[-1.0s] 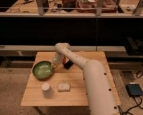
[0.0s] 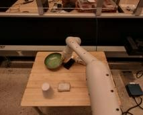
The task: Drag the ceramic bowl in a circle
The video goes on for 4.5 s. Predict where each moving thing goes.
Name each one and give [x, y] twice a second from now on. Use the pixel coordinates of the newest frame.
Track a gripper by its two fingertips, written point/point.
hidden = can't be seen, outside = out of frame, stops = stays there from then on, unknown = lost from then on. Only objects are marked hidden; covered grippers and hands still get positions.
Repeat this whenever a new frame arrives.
green ceramic bowl: [54, 61] [56, 65] [56, 70] [51, 73] [45, 74] [41, 73] [41, 69] [45, 66] [52, 66] [53, 67]
robot's right gripper: [64, 62]/[61, 61] [68, 66]/[64, 65] [67, 71]/[64, 70] [62, 75]/[58, 73] [56, 75]/[52, 75] [52, 72]/[48, 71] [51, 68]/[48, 67] [57, 64]/[54, 63] [63, 66]/[59, 65] [63, 70]/[59, 68]

